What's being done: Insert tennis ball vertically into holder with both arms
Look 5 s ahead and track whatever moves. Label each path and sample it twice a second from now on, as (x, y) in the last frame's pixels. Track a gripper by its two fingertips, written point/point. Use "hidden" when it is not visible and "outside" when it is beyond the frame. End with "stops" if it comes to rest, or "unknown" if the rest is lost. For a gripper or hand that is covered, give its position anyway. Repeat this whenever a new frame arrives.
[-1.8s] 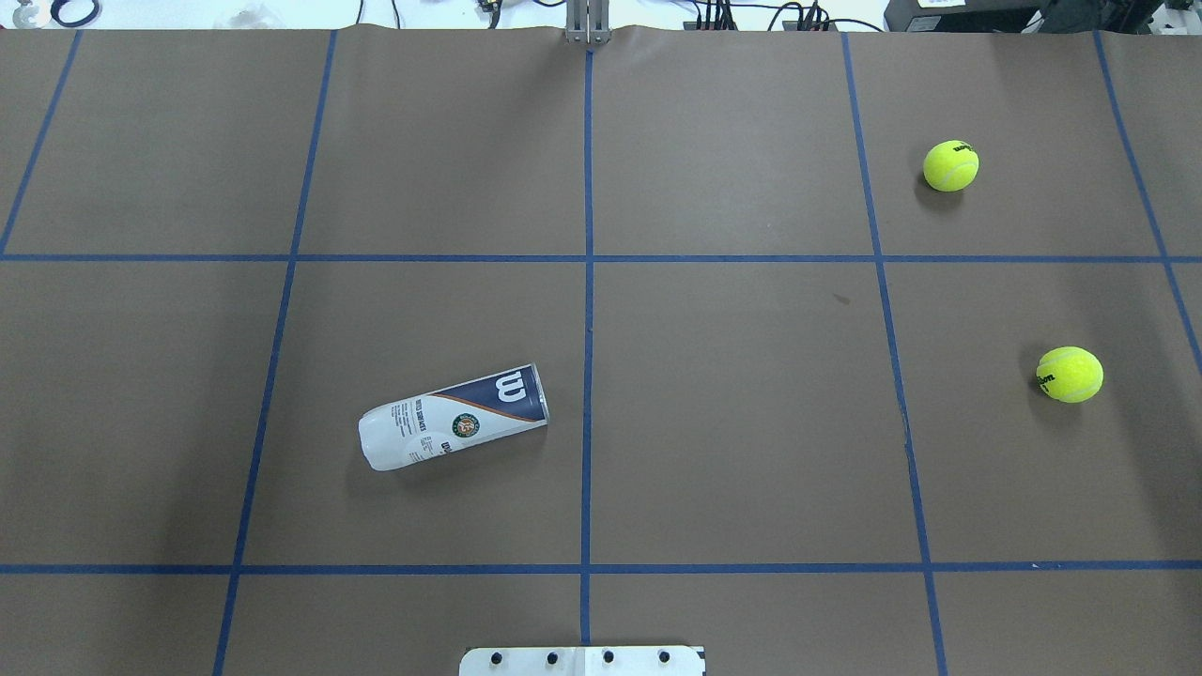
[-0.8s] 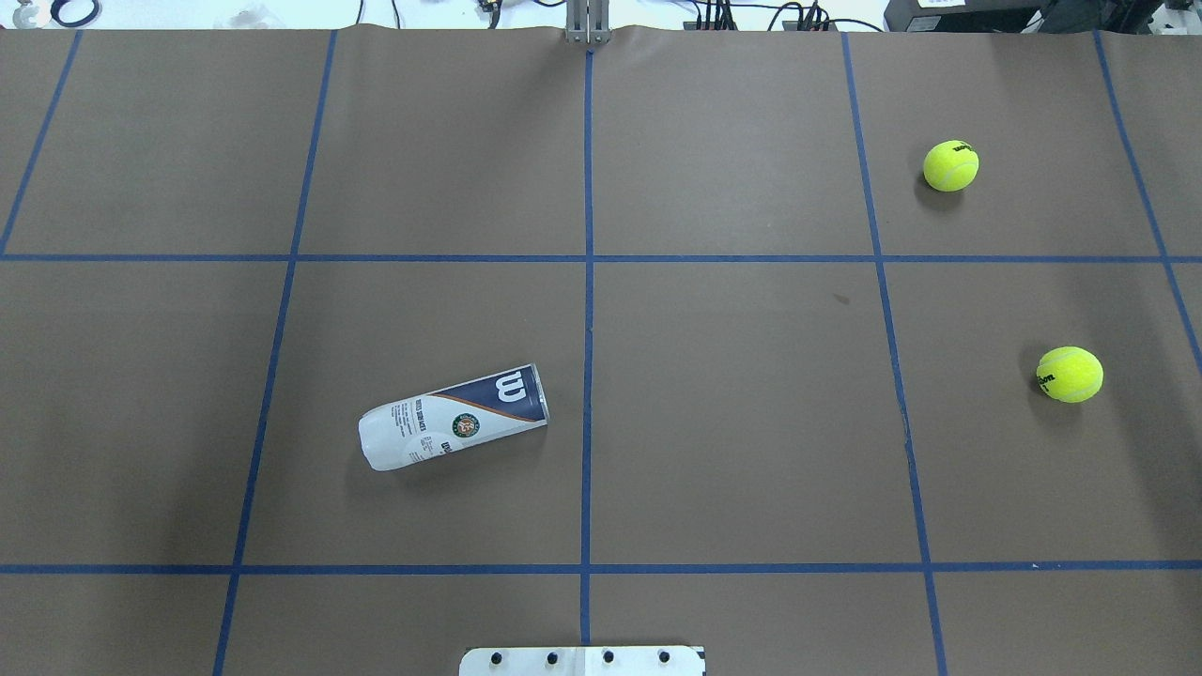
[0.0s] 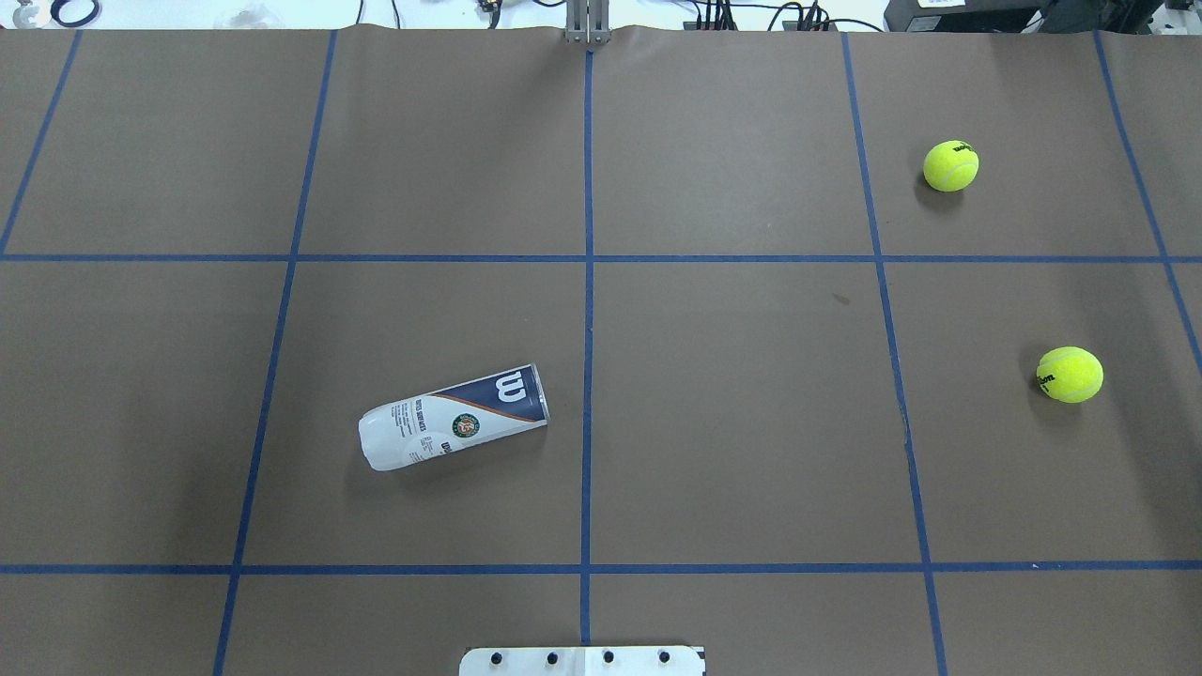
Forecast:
robot's left gripper: outside outside outside outside (92, 76)/(135, 135) (251, 144)/(280, 207) (381, 226)/(403, 292) (442, 297)/(464, 363) (486, 329)/(506, 399) (499, 351)/(515, 422) (523, 356)/(540, 425)

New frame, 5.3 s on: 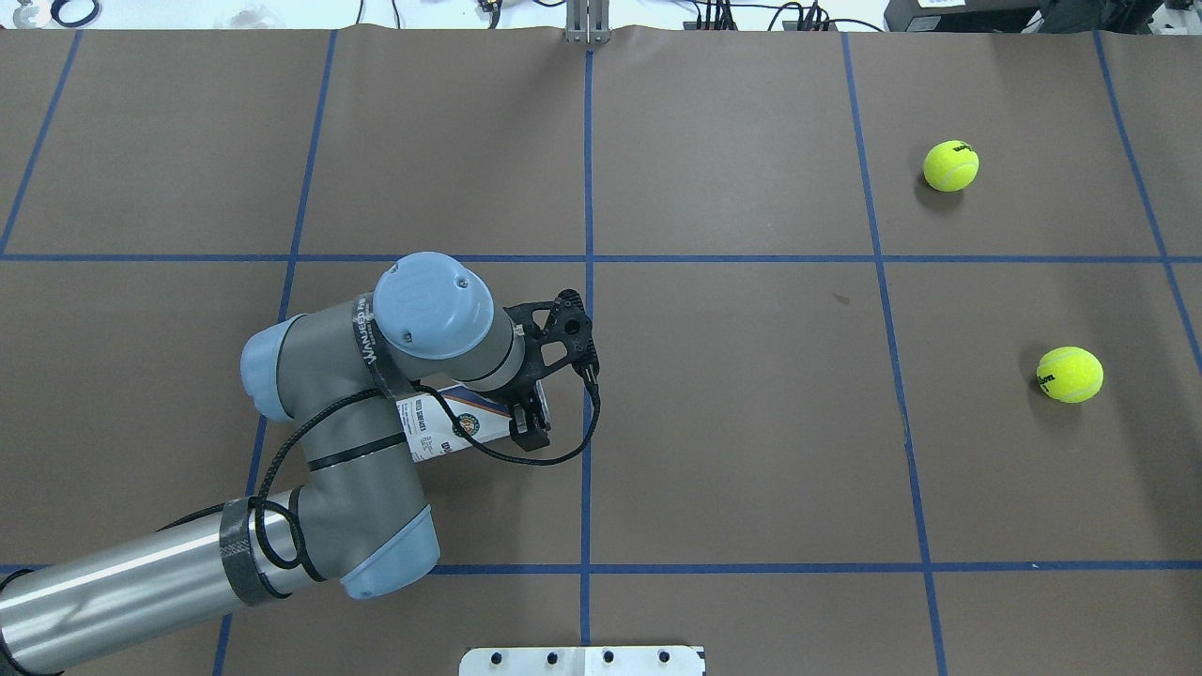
white and blue tennis ball can: (454, 417) (454, 417) (454, 417) (454, 417) (454, 417) (454, 415) (466, 404) (522, 378) (597, 349) (644, 325) (655, 301)
robot's left gripper: (523, 359)/(539, 426) (517, 363)/(533, 429) (521, 364)/(537, 430) (522, 365)/(538, 430) (525, 364)/(542, 429) (532, 367)/(546, 423) (547, 356)/(561, 414) (593, 305)/(611, 368) (666, 267)/(692, 336) (686, 242)/(711, 314) (675, 217)/(699, 286)

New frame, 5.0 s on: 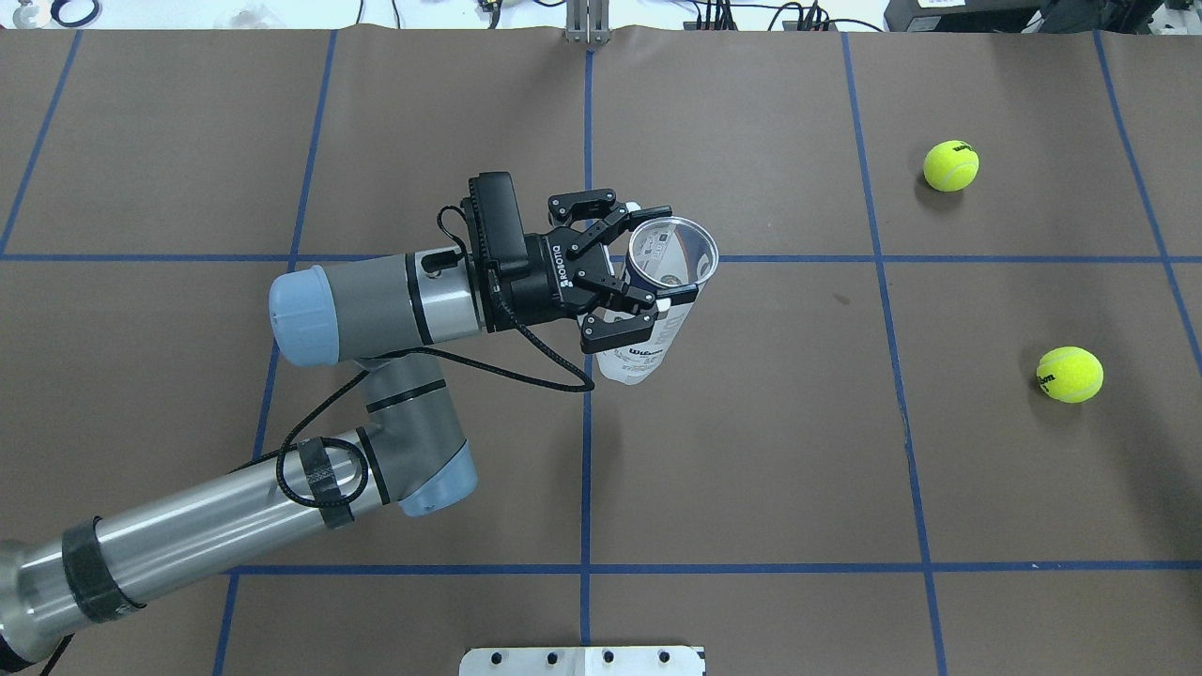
white and blue tennis ball can: (655, 299) (634, 301) (629, 304) (629, 304) (629, 304) (629, 304) (630, 307) (632, 315) (627, 328) (619, 340) (619, 342)
yellow tennis ball: (1069, 374) (1069, 374) (1069, 374) (1069, 374) (1069, 374) (1069, 374) (1067, 372) (1057, 358) (1036, 310) (1006, 229) (887, 162)
robot's left gripper: (672, 218)/(696, 286) (644, 228)/(667, 291) (642, 231)/(664, 294) (643, 231)/(665, 294) (643, 232)/(665, 295) (643, 232)/(665, 295) (643, 232)/(665, 296) (646, 241)/(668, 305) (637, 257)/(657, 321) (629, 273)/(647, 336) (630, 274)/(648, 337)
robot's right gripper: outside outside (1191, 252)/outside (1091, 331)/(1165, 325) (1061, 355)/(1130, 347) (1045, 375)/(1113, 366) (1040, 383)/(1093, 375) (1030, 375)/(1077, 367) (1011, 316)/(1055, 312) (982, 236)/(1029, 238) (862, 140)/(917, 159)

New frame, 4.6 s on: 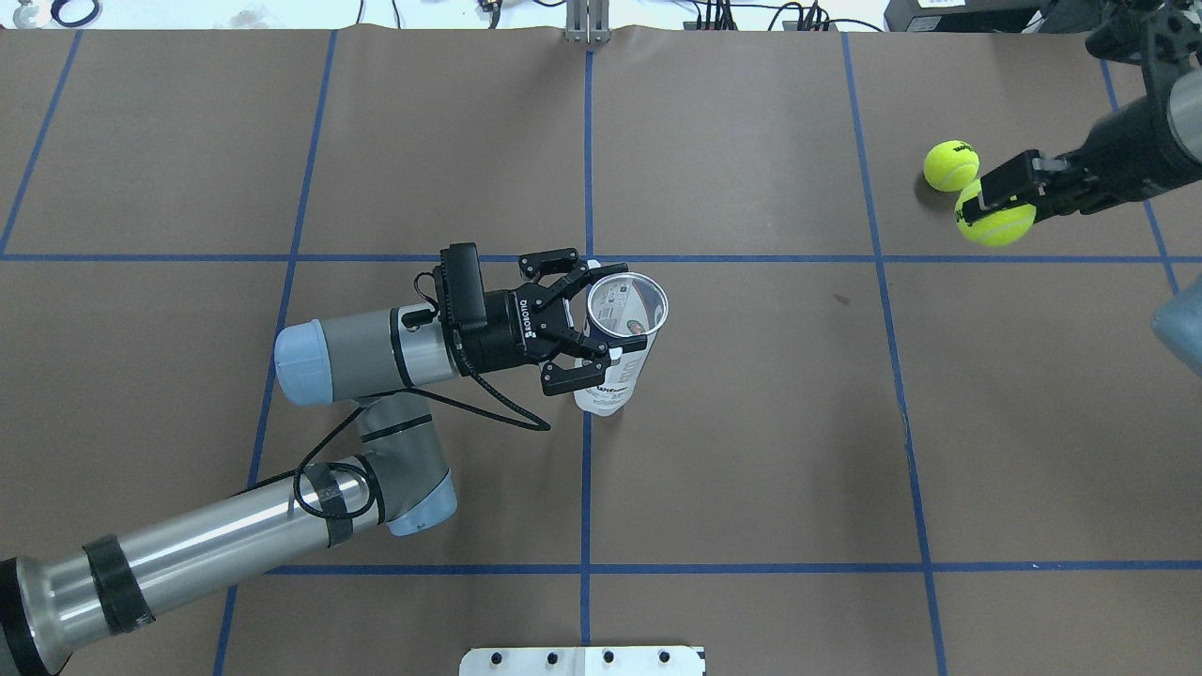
white and blue tennis ball can: (618, 342) (620, 342) (623, 342) (625, 342) (625, 342) (625, 342) (625, 344) (626, 351) (626, 365) stops
yellow tennis ball: (995, 210) (853, 147) (719, 191) (643, 244) (633, 281) (633, 297) (630, 332) (625, 383) (628, 383) (631, 384) (625, 394)
robot's left gripper: (629, 274)/(647, 337) (631, 274)/(649, 337) (635, 272)/(653, 336) (637, 273)/(655, 337) (637, 275)/(655, 338) (637, 274)/(654, 338) (636, 274)/(654, 337) (633, 271)/(653, 340) (633, 272)/(652, 341) (635, 271)/(656, 348) (644, 280)/(664, 359)
robot's right gripper: (963, 212)/(1011, 216) (821, 130)/(877, 154) (655, 172)/(716, 202) (605, 239)/(666, 265) (600, 271)/(661, 293) (596, 279)/(672, 306) (591, 282)/(679, 311) (592, 280)/(680, 309) (598, 272)/(685, 302) (602, 268)/(690, 298) (610, 256)/(697, 287)

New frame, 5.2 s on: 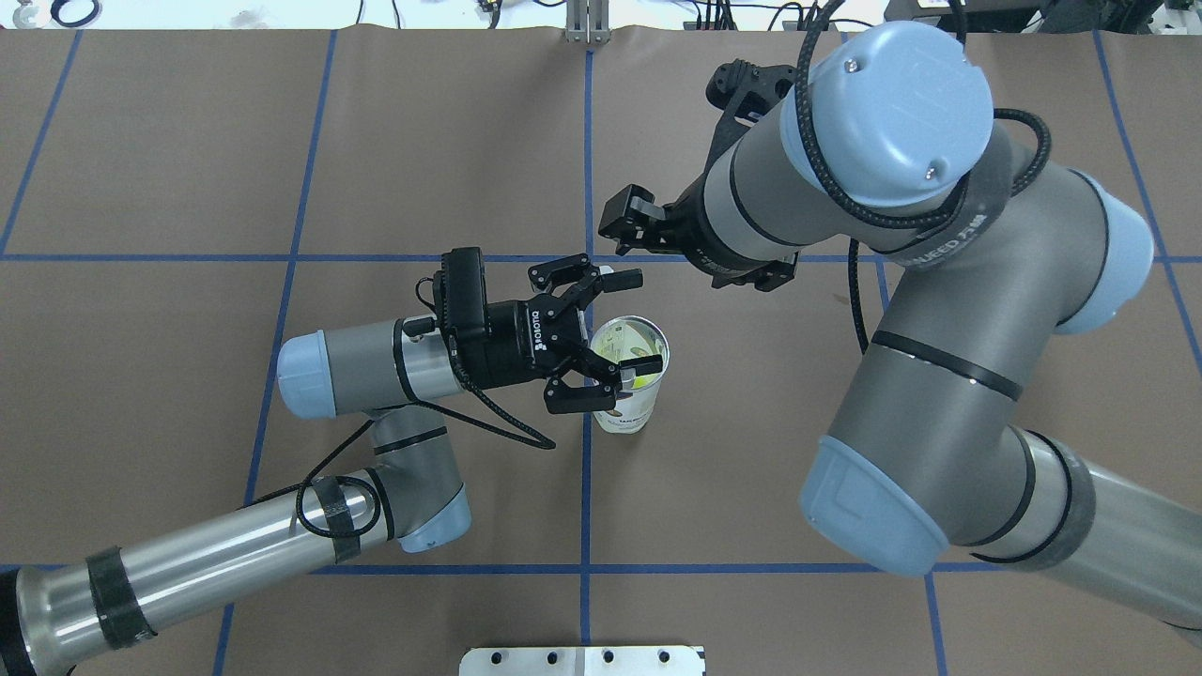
yellow tennis ball: hidden (950, 165) (950, 165) (950, 165) (950, 165) (950, 165) (950, 165) (950, 165) (954, 130) (887, 157) (812, 192)
robot's left gripper: (643, 279)/(663, 358) (602, 265)/(620, 343) (546, 239)/(562, 311) (504, 232)/(518, 300) (496, 230)/(509, 299) (490, 233)/(502, 303) (489, 233)/(502, 303) (489, 233)/(501, 304) (487, 236)/(499, 306) (479, 253)/(490, 320) (483, 256)/(495, 321)
robot's right gripper: (626, 244)/(714, 274) (738, 195)/(826, 213) (898, 152)/(981, 151) (973, 135)/(1046, 126) (978, 133)/(1042, 123) (953, 135)/(1014, 129) (927, 160)/(986, 155) (923, 174)/(976, 168) (925, 139)/(969, 136) (918, 111)/(969, 112) (787, 179)/(844, 196)

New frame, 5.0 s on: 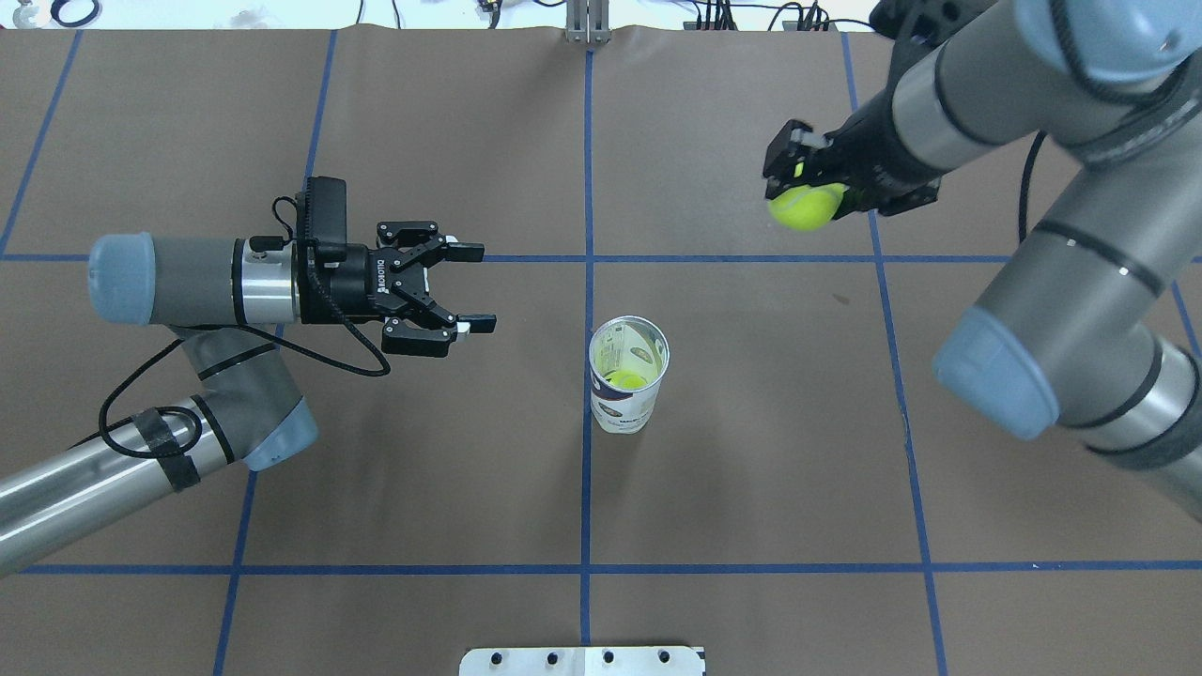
yellow tennis ball: (806, 195) (745, 244) (684, 292) (634, 334) (630, 350) (626, 366) stops
robot's left gripper: (484, 256)/(495, 321) (488, 260)/(499, 325) (487, 260)/(499, 326) (487, 261)/(499, 327) (488, 261)/(499, 327) (488, 262)/(499, 327) (478, 259)/(489, 323) (396, 201)/(411, 257) (228, 101)/(248, 142) (85, 57)/(119, 80) outside/(19, 95)
robot's right gripper: (775, 189)/(831, 207) (672, 290)/(733, 311) (623, 329)/(687, 352) (601, 312)/(666, 334) (595, 309)/(670, 335) (586, 308)/(678, 339) (635, 257)/(728, 284) (816, 142)/(907, 153) (999, 90)/(1089, 84) (1127, 111)/outside outside

